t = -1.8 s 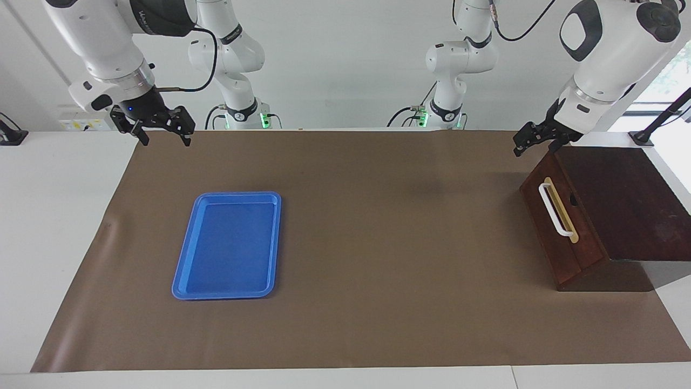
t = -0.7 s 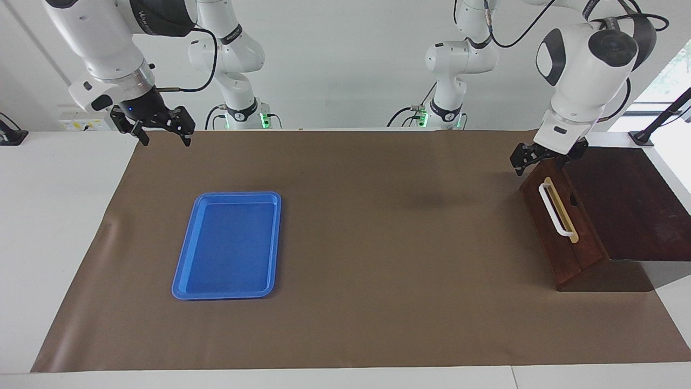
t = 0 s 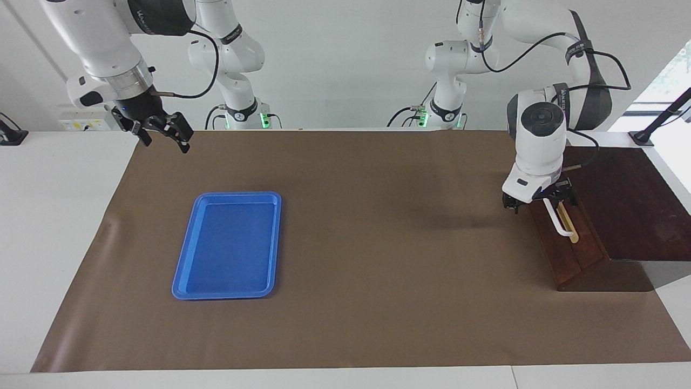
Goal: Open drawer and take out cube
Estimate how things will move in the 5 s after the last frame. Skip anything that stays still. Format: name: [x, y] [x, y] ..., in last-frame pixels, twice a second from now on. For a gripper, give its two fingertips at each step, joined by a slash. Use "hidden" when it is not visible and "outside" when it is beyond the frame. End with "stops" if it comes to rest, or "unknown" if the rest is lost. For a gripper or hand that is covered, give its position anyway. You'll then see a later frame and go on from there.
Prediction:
wooden drawer with white handle: [605, 218] [605, 218] [600, 218] [586, 218] [556, 218] [547, 219] stops
robot's left gripper: [519, 211]/[556, 205] [524, 216]/[560, 211] [522, 220]/[556, 214] [503, 225]/[536, 217] [471, 225]/[503, 217] [459, 222]/[491, 215] [452, 216]/[485, 208] [518, 212]/[541, 194] [566, 216]/[563, 188] [560, 219]/[548, 191] [557, 219]/[545, 192]
robot's right gripper: [149, 144]/[185, 150] [175, 140]/[190, 162] [199, 141]/[205, 166] [253, 162]/[255, 190] [273, 164]/[277, 192] [300, 172]/[306, 198] [308, 177]/[314, 204] [323, 186]/[330, 213] [332, 187]/[339, 215] stops

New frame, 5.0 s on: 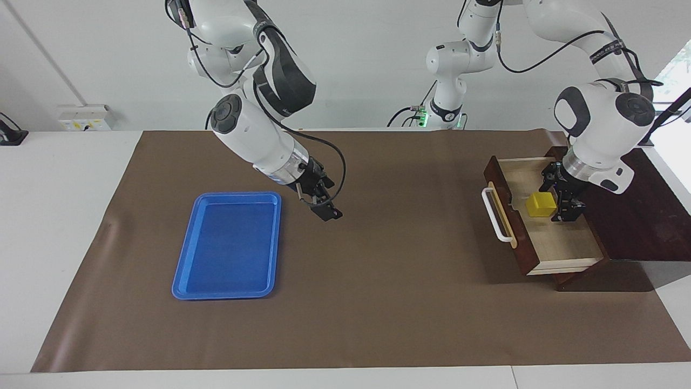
yellow cube: [541, 203] [541, 203] [541, 203] [541, 203] [541, 206] [548, 204] [524, 196] [494, 189] [452, 187] [414, 186] [399, 194]
robot's left gripper: [557, 219]/[545, 192] [557, 219]/[544, 192] [559, 219]/[546, 192] [559, 218]/[548, 195] [557, 216]/[548, 200] [563, 214]/[554, 198] [560, 201]/[551, 184] [508, 198]/[497, 182] [467, 193]/[455, 177] [429, 192]/[416, 177] [418, 212]/[406, 198]
robot's right gripper: [332, 187]/[339, 215] [331, 188]/[338, 216] [331, 188]/[338, 216] [331, 188]/[338, 216] [330, 188]/[337, 216] [330, 188]/[337, 216] [330, 188]/[336, 216] [329, 188]/[336, 217] [331, 188]/[338, 216] [336, 185]/[343, 213] [346, 180]/[355, 207]

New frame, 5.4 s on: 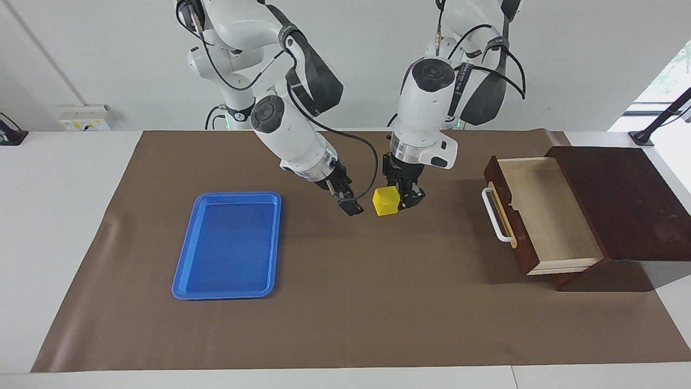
yellow cube: [387, 201] [387, 201] [388, 201] [388, 201] [388, 201] [388, 201] [385, 202] [375, 209] [320, 225] [244, 239] [228, 243]
robot's left gripper: [403, 208]/[392, 193] [403, 208]/[392, 193] [403, 208]/[393, 193] [403, 208]/[393, 193] [403, 208]/[393, 193] [403, 208]/[392, 193] [401, 208]/[391, 193] [411, 212]/[394, 185] [445, 216]/[427, 188] [468, 221]/[451, 192] [472, 219]/[456, 191]
robot's right gripper: [349, 185]/[360, 211] [352, 189]/[364, 215] [359, 190]/[371, 217] [366, 189]/[378, 216] [370, 189]/[382, 216] [377, 188]/[388, 211] [379, 195]/[386, 211] [372, 201]/[379, 217] [314, 224]/[318, 241] [241, 233]/[239, 251] [226, 237]/[223, 254]

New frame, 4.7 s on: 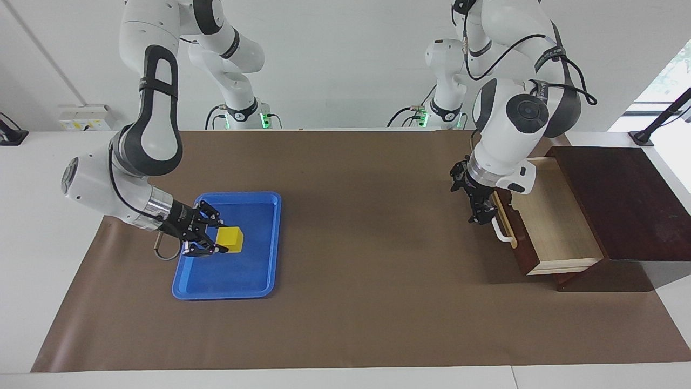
wooden drawer with white handle: [546, 219] [546, 219] [546, 219] [546, 219] [546, 219] [550, 218] [584, 218] [600, 218] stops
robot's left gripper: [473, 220]/[456, 192] [477, 219]/[461, 191] [489, 219]/[474, 191] [491, 220]/[476, 192] [490, 220]/[476, 192] [510, 220]/[495, 192] [542, 218]/[528, 190] [573, 214]/[557, 186] [578, 204]/[567, 176] [534, 190]/[545, 165] [509, 172]/[537, 160]
robot's right gripper: [229, 232]/[227, 250] [228, 238]/[224, 255] [229, 237]/[226, 253] [229, 235]/[226, 251] [230, 230]/[226, 254] [223, 214]/[221, 241] [207, 180]/[221, 200] [177, 150]/[206, 157] [152, 152]/[189, 151] stops

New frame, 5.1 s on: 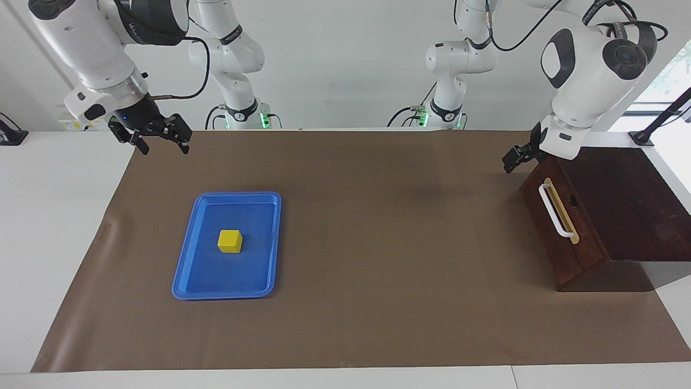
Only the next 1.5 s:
robot's left gripper: [510, 169]/[540, 160] [514, 165]/[545, 157] [513, 159]/[544, 153] [514, 156]/[546, 151]

